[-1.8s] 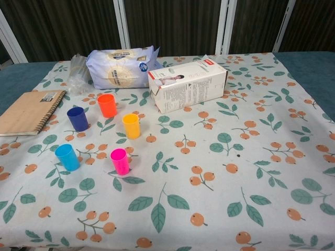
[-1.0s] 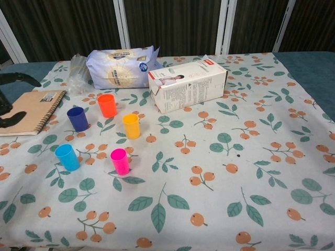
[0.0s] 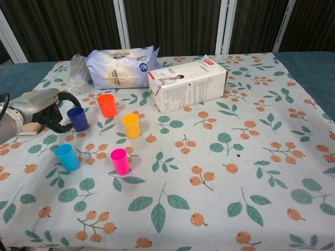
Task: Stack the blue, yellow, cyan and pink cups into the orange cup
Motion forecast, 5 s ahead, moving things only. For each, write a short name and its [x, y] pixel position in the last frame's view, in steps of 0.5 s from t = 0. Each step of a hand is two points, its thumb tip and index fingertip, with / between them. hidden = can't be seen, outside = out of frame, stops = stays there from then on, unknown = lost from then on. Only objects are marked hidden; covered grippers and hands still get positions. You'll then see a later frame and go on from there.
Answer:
dark blue cup: [78, 119] [79, 120] [89, 99] [97, 90] [102, 99] [106, 105] stops
yellow cup: [131, 126] [131, 126] [131, 126] [131, 126] [131, 126] [131, 126] [131, 126] [131, 126] [132, 126] [132, 126] [129, 119]
five-fingered robot hand: [72, 125]/[80, 107] [79, 126]/[84, 110] [90, 105]/[93, 88] [98, 96]/[99, 78] [102, 103]/[102, 81] [109, 104]/[110, 73] [119, 129]/[128, 103] [122, 133]/[130, 111] [123, 132]/[129, 113] [127, 132]/[132, 115] [130, 123]/[133, 107]

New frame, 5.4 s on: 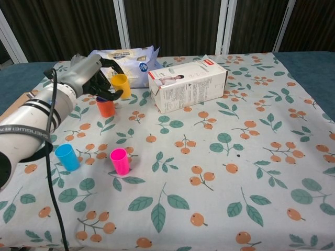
yellow cup: [121, 86] [105, 87] [104, 98] [106, 104] stops
cyan cup: [68, 157] [68, 157] [68, 157] [68, 157] [68, 157] [67, 158] [69, 152] [80, 119] [96, 85] [102, 98] [104, 103]
five-fingered robot hand: [122, 92]/[123, 74] [106, 92]/[107, 76] [105, 100]/[107, 78] [81, 121]/[89, 84] [60, 150]/[74, 114] [62, 163]/[74, 140] [69, 158]/[77, 144] [83, 125]/[87, 110] [99, 89]/[99, 74] [104, 97]/[104, 78] [107, 102]/[109, 71]

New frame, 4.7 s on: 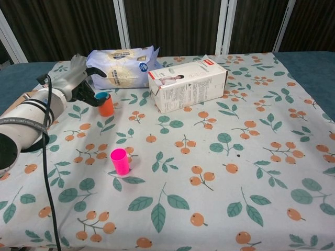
pink cup: [120, 162] [120, 162] [120, 162] [120, 162] [120, 162] [119, 152] [98, 77] [99, 84] [102, 95] [104, 102] [104, 102]
five-fingered robot hand: [105, 99]/[106, 76] [108, 105]/[111, 67] [94, 173]/[108, 123] [114, 173]/[124, 141] [121, 170]/[128, 154] [120, 159]/[126, 145] [102, 82]/[99, 66] [102, 88]/[99, 73] [101, 94]/[97, 69] [66, 119]/[73, 78] [15, 152]/[39, 96]

